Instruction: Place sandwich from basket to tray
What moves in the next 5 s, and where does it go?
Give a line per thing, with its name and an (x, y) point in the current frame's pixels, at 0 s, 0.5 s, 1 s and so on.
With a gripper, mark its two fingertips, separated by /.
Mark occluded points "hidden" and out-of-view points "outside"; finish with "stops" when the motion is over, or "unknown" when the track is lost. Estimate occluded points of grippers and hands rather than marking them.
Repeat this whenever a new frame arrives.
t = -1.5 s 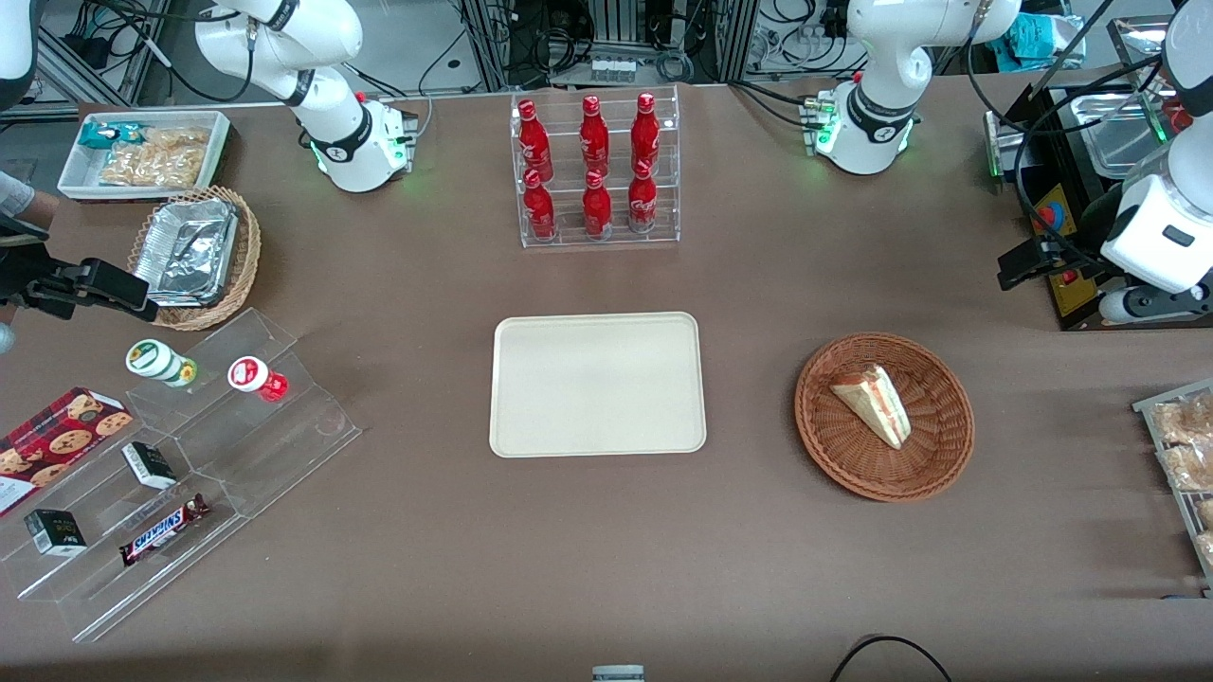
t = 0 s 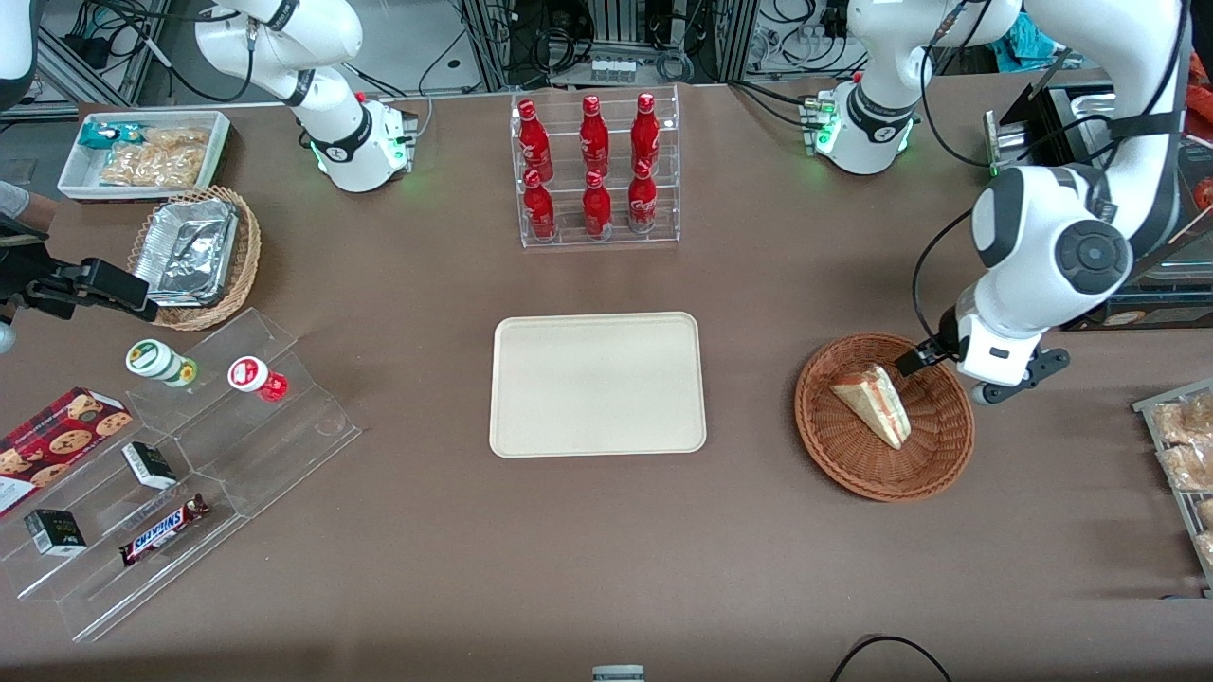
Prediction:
wrapped triangular sandwich: (874, 404) (874, 404) (870, 404) (863, 404) (855, 404) (785, 402) (683, 400) (633, 395) (606, 388) (599, 386) (599, 380)
gripper: (904, 369)/(951, 344) (876, 395)/(906, 356) (863, 407)/(889, 368) (862, 398)/(874, 381) (868, 386)/(874, 380) (782, 382)/(790, 380) (671, 371)/(680, 370) (616, 346)/(624, 345) (603, 356)/(611, 354) (581, 362)/(611, 356) (612, 355)/(666, 340)

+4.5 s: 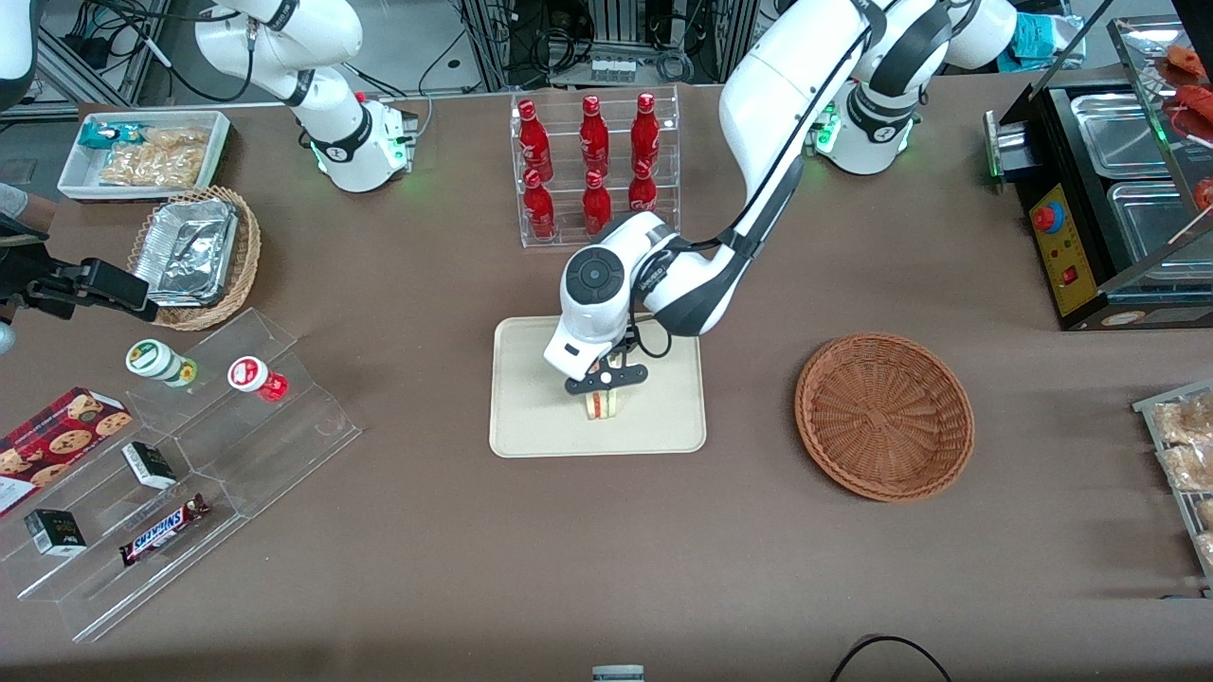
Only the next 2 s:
gripper: (582, 362)/(610, 356) (609, 355)/(662, 341) (703, 360)/(759, 345) (828, 336)/(890, 328) (916, 286)/(982, 286)

